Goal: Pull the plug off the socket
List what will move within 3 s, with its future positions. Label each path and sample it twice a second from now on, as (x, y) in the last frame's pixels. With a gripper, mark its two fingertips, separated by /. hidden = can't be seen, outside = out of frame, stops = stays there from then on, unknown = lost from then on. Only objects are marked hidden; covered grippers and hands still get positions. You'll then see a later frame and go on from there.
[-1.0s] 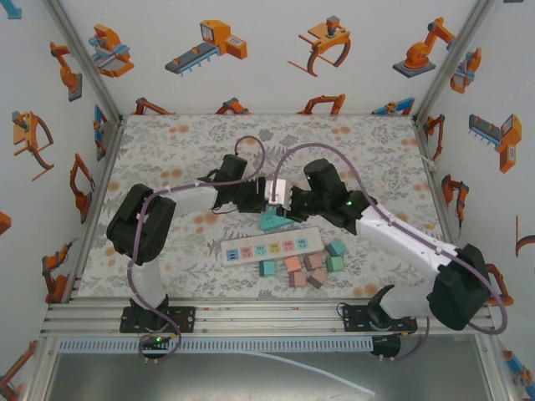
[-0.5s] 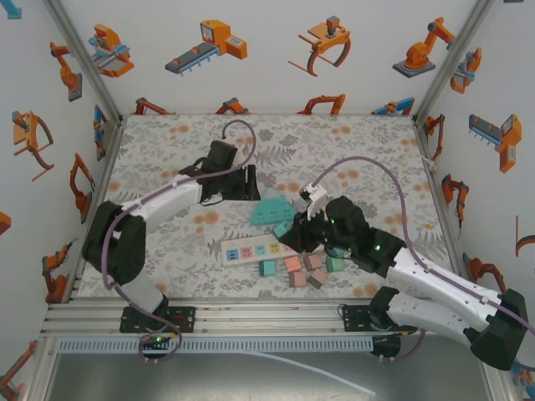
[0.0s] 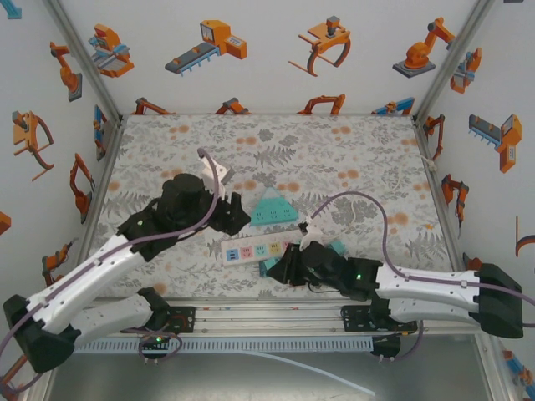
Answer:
teal cube plug: (273, 266) (270, 282) stops
robot's left gripper: (234, 195)/(250, 205) (222, 225)/(238, 251) (223, 230)/(237, 260) (219, 227)/(234, 257) (208, 213)/(232, 235) (176, 205)/(208, 215) (138, 211)/(169, 207)
robot's right gripper: (272, 257)/(279, 258) (271, 270)/(277, 273) (266, 269)/(277, 276) (272, 270)/(285, 278) (305, 222)/(329, 228) (354, 187)/(386, 193) (365, 187)/(394, 192)

